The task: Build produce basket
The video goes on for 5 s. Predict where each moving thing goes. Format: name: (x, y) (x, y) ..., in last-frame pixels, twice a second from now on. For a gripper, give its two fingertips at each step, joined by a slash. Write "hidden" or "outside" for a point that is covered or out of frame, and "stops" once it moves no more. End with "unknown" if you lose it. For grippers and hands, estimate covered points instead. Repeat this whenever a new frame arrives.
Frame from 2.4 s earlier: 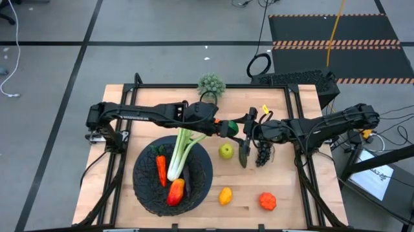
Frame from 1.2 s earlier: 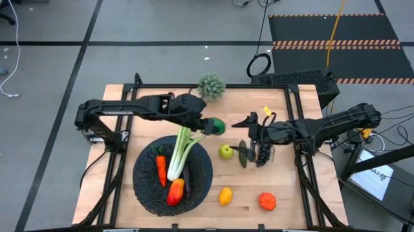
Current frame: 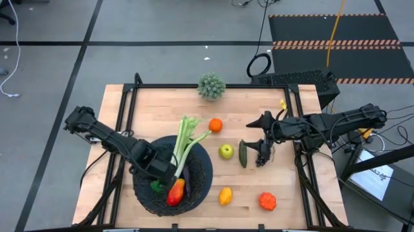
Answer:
green avocado: (158, 184) (160, 191) stops
robot's left gripper: (152, 181)/(163, 186) (151, 181)/(166, 189) (165, 163)/(175, 171) (175, 153)/(182, 160) (175, 153)/(183, 159) (177, 147)/(184, 154) (178, 144)/(185, 151) (176, 149)/(184, 156) (176, 149)/(184, 156) (177, 146)/(184, 154) (178, 144)/(184, 153)
robot's right gripper: (244, 144)/(246, 127) (239, 136)/(241, 122) (236, 151)/(238, 139) (242, 156)/(250, 148) (250, 153)/(252, 137) (260, 154)/(267, 142) (254, 156)/(262, 147) (241, 153)/(252, 146) (240, 153)/(250, 147) (244, 153)/(251, 149) (245, 153)/(249, 151)

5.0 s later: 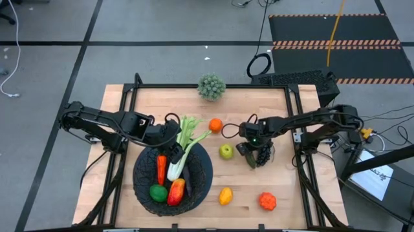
dark green chili pepper: (249, 156) (240, 149) (230, 142) (240, 129) (248, 118) (252, 116) (254, 115) (251, 111) (247, 104) (243, 99) (240, 96)
robot's left gripper: (178, 144)/(184, 153) (178, 144)/(184, 153) (179, 144)/(185, 153) (181, 144)/(189, 151) (188, 144)/(197, 148) (189, 142)/(197, 144) (192, 141)/(200, 143) (192, 138)/(200, 139) (192, 138)/(200, 139) (200, 130)/(207, 134) (207, 122)/(212, 133)
robot's right gripper: (245, 153)/(249, 151) (238, 147)/(241, 146) (227, 137)/(229, 138) (235, 117)/(233, 117) (250, 113)/(245, 113) (254, 112)/(249, 111) (254, 112)/(249, 109) (254, 114)/(249, 107) (247, 107)/(245, 99) (242, 98)/(240, 91) (240, 91)/(238, 89)

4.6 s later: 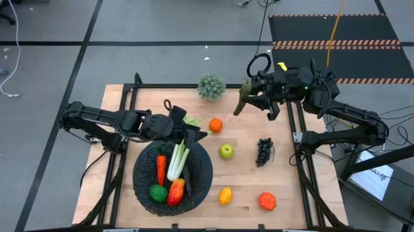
dark green chili pepper: (243, 98) (239, 96) (232, 106) (221, 111) (222, 111) (211, 115) (182, 135) (175, 154) (184, 172) (191, 186) (191, 188)
robot's left gripper: (201, 129)/(208, 134) (208, 117)/(213, 129) (209, 107)/(216, 124) (218, 114)/(223, 127) (220, 114)/(222, 118) (209, 116)/(210, 119) (171, 133)/(173, 136) (167, 168)/(169, 171) (182, 175)/(184, 177) (184, 179)/(192, 185) (192, 155)/(199, 159)
robot's right gripper: (242, 98)/(240, 92) (238, 91)/(237, 91) (231, 101)/(231, 101) (220, 107)/(220, 106) (220, 109)/(220, 107) (219, 119)/(218, 115) (218, 128)/(217, 125) (218, 129)/(218, 126) (218, 132)/(218, 129) (227, 140)/(223, 138) (242, 143)/(236, 142)

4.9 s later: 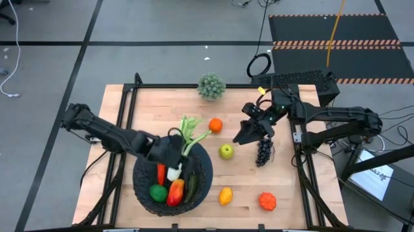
small orange pumpkin: (267, 201) (267, 201) (267, 201) (267, 201) (267, 201) (267, 201) (268, 201) (271, 202) (262, 196) (251, 189) (244, 168)
robot's left gripper: (190, 160)/(198, 164) (198, 142)/(202, 146) (195, 138)/(199, 144) (188, 144)/(191, 150) (189, 150)/(193, 156) (191, 156)/(194, 162) (191, 157)/(195, 163) (191, 157)/(195, 163) (191, 156)/(195, 162) (194, 153)/(198, 159) (196, 152)/(200, 157)
robot's right gripper: (239, 143)/(234, 142) (247, 146)/(245, 143) (251, 153)/(256, 152) (263, 190)/(272, 188) (270, 207)/(282, 201) (265, 205)/(277, 195) (259, 201)/(271, 191) (263, 204)/(274, 195) (260, 211)/(269, 203) (247, 199)/(251, 191) (244, 170)/(239, 160)

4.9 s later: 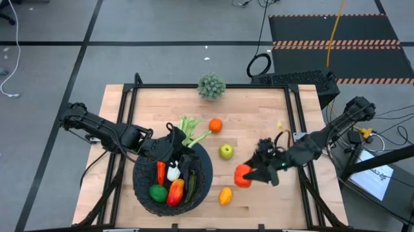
small orange pumpkin: (243, 176) (247, 142) (252, 125) (253, 114) (255, 103) (256, 98) (256, 98) (251, 99) (242, 100) (233, 101) (230, 101)
robot's left gripper: (196, 152)/(200, 157) (197, 146)/(201, 151) (203, 132)/(207, 138) (210, 124)/(213, 132) (210, 112)/(215, 122) (208, 109)/(216, 124) (211, 106)/(217, 122) (223, 100)/(232, 119) (231, 97)/(239, 115) (231, 93)/(239, 108) (230, 96)/(236, 108)
robot's right gripper: (243, 176)/(240, 168) (250, 148)/(245, 130) (253, 132)/(254, 112) (254, 121)/(254, 107) (260, 97)/(258, 99) (263, 91)/(256, 97) (260, 93)/(258, 95) (255, 97)/(256, 97) (246, 97)/(248, 96) (234, 98)/(235, 98) (236, 97)/(237, 97)

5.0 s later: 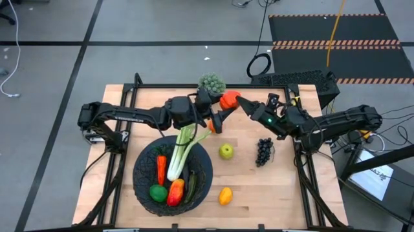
small orange pumpkin: (230, 101) (197, 116) (167, 154) (162, 173) (161, 177) (162, 179) stops
robot's left gripper: (230, 96)/(236, 108) (197, 111)/(201, 124) (166, 152)/(169, 164) (159, 168)/(163, 180) (156, 169)/(164, 184) (170, 168)/(178, 182) (189, 159)/(197, 171) (196, 153)/(203, 163) (200, 150)/(203, 160) stops
robot's right gripper: (236, 97)/(237, 97) (242, 98)/(244, 96) (240, 103)/(243, 100) (239, 106)/(241, 103) (235, 121)/(236, 117) (234, 130)/(236, 126) (238, 146)/(241, 133) (236, 150)/(235, 133) (233, 157)/(231, 140) (227, 159)/(225, 143) (227, 158)/(225, 144)

